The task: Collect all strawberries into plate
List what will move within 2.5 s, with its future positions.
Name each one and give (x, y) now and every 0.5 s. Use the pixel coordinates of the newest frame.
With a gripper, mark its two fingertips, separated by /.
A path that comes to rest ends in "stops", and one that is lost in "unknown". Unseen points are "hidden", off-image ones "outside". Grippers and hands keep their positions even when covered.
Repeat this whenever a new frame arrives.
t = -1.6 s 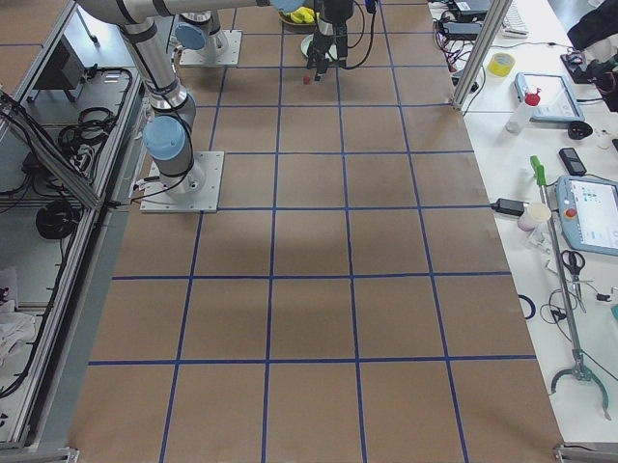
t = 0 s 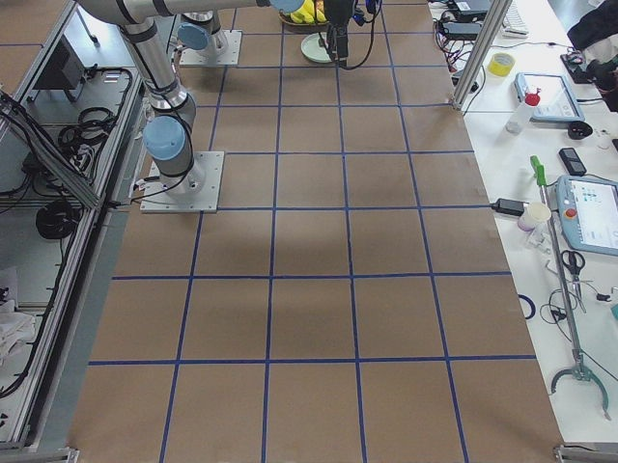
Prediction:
robot's left gripper: (328, 55)/(331, 59) (330, 32)/(331, 36) (330, 22)/(333, 32) outside/(347, 8) outside outside

